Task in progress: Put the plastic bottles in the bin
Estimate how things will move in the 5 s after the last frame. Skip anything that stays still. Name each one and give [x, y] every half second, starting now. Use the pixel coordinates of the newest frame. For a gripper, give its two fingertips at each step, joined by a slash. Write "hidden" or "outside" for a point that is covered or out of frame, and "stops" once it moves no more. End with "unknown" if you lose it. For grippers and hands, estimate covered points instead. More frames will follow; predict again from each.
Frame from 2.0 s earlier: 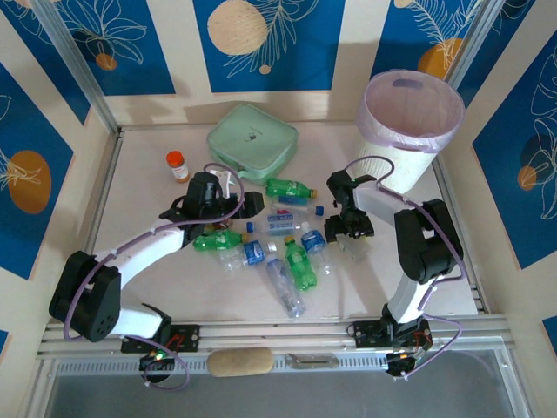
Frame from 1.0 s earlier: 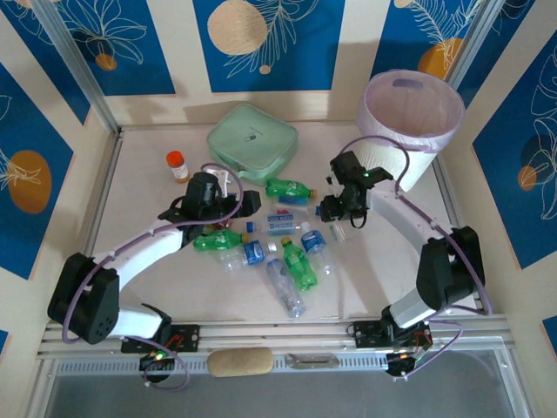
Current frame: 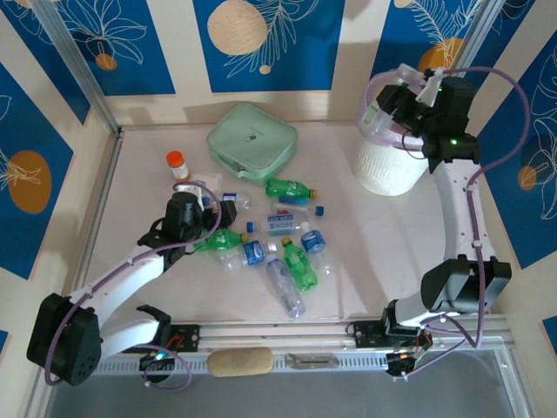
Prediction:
clear plastic bottle with pale label: [389, 100] [412, 84] hidden hidden hidden hidden hidden hidden hidden hidden hidden
robot's left gripper: [203, 204]/[231, 199] [202, 205]/[229, 200] [202, 205]/[229, 200] [202, 205]/[229, 200] [206, 207]/[233, 203] [218, 214]/[244, 211] [210, 224]/[236, 218] [194, 227]/[217, 214] [194, 224]/[217, 211] stops
robot's right gripper: [391, 90]/[403, 101] [419, 74]/[431, 87] [411, 89]/[424, 101] [412, 75]/[434, 93] [369, 102]/[397, 116] [323, 167]/[349, 177] [273, 221]/[303, 224] [268, 259]/[298, 255] [269, 270]/[294, 264] [273, 273]/[292, 268] [274, 270]/[288, 266]

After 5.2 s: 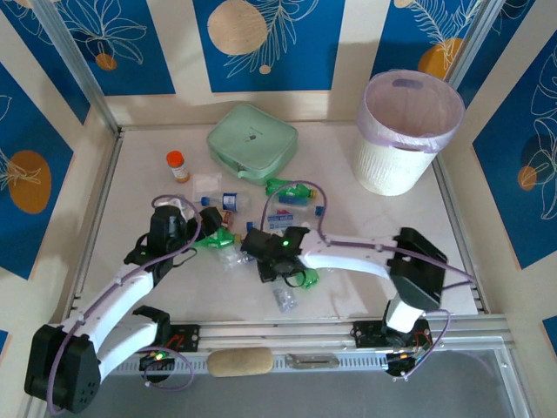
tall clear plastic bottle: [278, 279] [303, 202] [363, 123] [401, 66] [393, 88] [386, 106] hidden hidden hidden hidden hidden
white-capped bottle with blue label: [244, 253] [249, 259] [247, 257] [247, 257] [247, 257] [247, 257] [247, 257] [247, 257] [249, 257] [252, 258] [255, 259]
robot's left gripper: [193, 219]/[216, 207] [209, 203]/[230, 195] [238, 195]/[262, 198] [244, 203]/[268, 208] [244, 204]/[268, 210] [244, 206]/[268, 211] [242, 211]/[267, 216] [237, 227]/[262, 234] [241, 245]/[266, 254] [244, 256]/[267, 267] [243, 260]/[263, 270]
robot's right gripper: [272, 262]/[286, 259] [301, 191]/[314, 195] [368, 112]/[379, 118] [412, 55]/[426, 62] [401, 78]/[416, 84] [397, 77]/[425, 90] [357, 113]/[388, 124] [308, 187]/[334, 198] [299, 188]/[324, 201] stops

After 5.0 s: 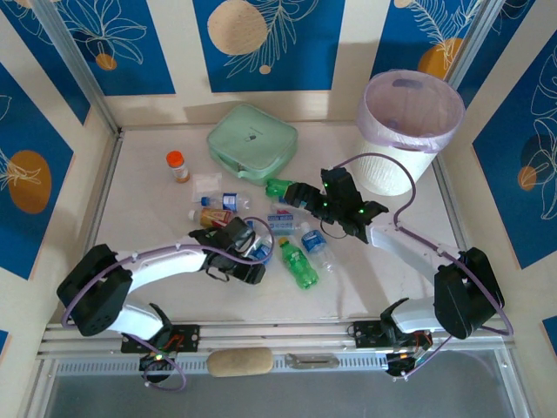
white-capped bottle with blue label: [255, 259] [254, 251] [267, 219] [277, 199] [287, 192] [299, 188] [346, 137] [395, 83] [391, 91] [387, 103] hidden
robot's left gripper: [244, 260]/[263, 270] [246, 255]/[260, 262] [259, 219]/[273, 225] [277, 199]/[289, 204] [278, 199]/[291, 205] [255, 192]/[278, 198] [216, 198]/[243, 192] [220, 206]/[246, 201] stops
robot's right gripper: [297, 188]/[321, 201] [297, 188]/[321, 202] [287, 176]/[308, 188] [280, 177]/[297, 184] [279, 180]/[291, 185] [300, 171]/[312, 177] [343, 117]/[357, 123] [400, 69]/[416, 79] [399, 82]/[415, 90] [394, 83]/[419, 96] [382, 84]/[410, 95]

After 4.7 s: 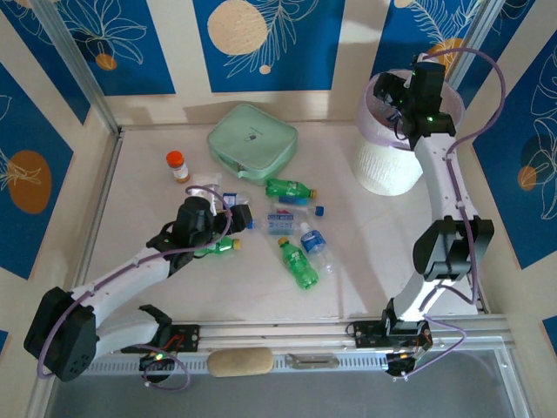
blue-capped water bottle: [276, 225] [276, 225] [276, 225] [276, 225] [276, 225] [276, 225] [274, 225] [270, 222] [270, 180] [331, 126] [392, 97]
robot's left gripper: [222, 208]/[247, 203] [223, 210]/[249, 205] [228, 211]/[253, 204] [204, 206]/[225, 193] [180, 207]/[199, 190] [183, 209]/[202, 192] [184, 211]/[203, 194] [185, 211]/[203, 194] [191, 207]/[210, 193] [223, 198]/[247, 195] [248, 204]/[274, 208]
robot's right gripper: [397, 79]/[422, 92] [358, 101]/[387, 108] [302, 171]/[331, 166] [266, 220]/[287, 203] [271, 227]/[288, 205] [277, 228]/[290, 204] [276, 228]/[286, 210] [274, 222]/[281, 209] [263, 184]/[274, 173] [308, 120]/[325, 117] [411, 84]/[425, 93]

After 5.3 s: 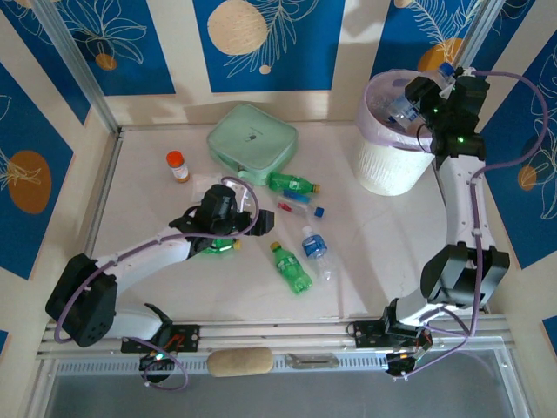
blue-capped water bottle: [419, 97] [405, 99] [395, 107] [389, 118] [389, 118] [389, 118] [389, 118] [389, 118] [389, 118] [389, 118] hidden
white-capped bottle with blue label: [318, 253] [318, 253] [318, 253] [318, 253] [318, 253] [318, 253] [318, 253] [313, 242] [306, 229] [309, 203] [350, 131]
green soda bottle: [292, 268] [292, 268] [292, 268] [293, 267] [293, 267] [293, 267] [293, 268] [282, 268] [270, 268] [261, 268] [272, 270]
robot's left gripper: [249, 207]/[275, 212] [248, 208]/[274, 213] [248, 206]/[274, 212] [240, 200]/[268, 205] [217, 196]/[247, 195] [201, 200]/[228, 192] [202, 200]/[227, 190] [203, 201]/[228, 191] [203, 202]/[227, 193] [204, 204]/[229, 195] [212, 207]/[235, 199]
robot's right gripper: [426, 83]/[435, 95] [408, 86]/[418, 97] [405, 83]/[423, 104] [403, 77]/[425, 95] [343, 135]/[370, 141] [309, 205]/[337, 204] [316, 243]/[344, 240] [311, 259]/[334, 254] [311, 252]/[325, 249] [302, 198]/[316, 199] [341, 113]/[354, 118]

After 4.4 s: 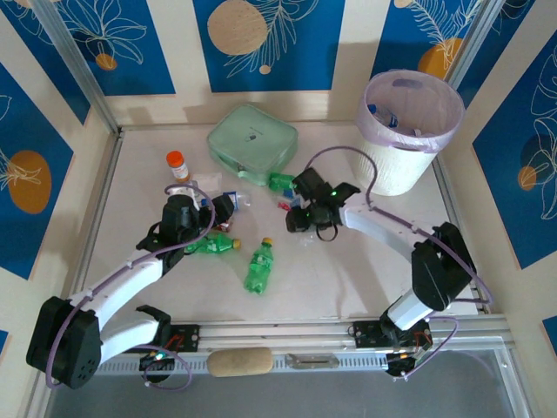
white-capped bottle with blue label: [301, 218] [342, 146] [385, 89] [409, 82] [401, 99] [400, 109] [399, 118] stops
green soda bottle: [259, 267] [270, 269] [279, 271] [282, 272] [279, 272] [277, 271] [275, 271] [275, 271] [275, 271] [269, 244] [265, 213]
robot's left gripper: [203, 203]/[228, 194] [210, 206]/[234, 198] [215, 207]/[238, 200] [217, 208]/[240, 201] [218, 209]/[241, 202] [227, 208]/[250, 204] [252, 230]/[276, 233] [264, 265]/[289, 279] [268, 272]/[290, 286] [267, 261]/[283, 270] [261, 213]/[276, 215]
robot's right gripper: [300, 219]/[315, 217] [329, 126]/[343, 130] [390, 83]/[404, 90] [407, 85]/[419, 94] [399, 85]/[421, 101] [383, 86]/[410, 99] [333, 153]/[364, 161] [330, 190]/[356, 203] [330, 186]/[355, 200] [315, 178]/[340, 190] [298, 170]/[320, 181]

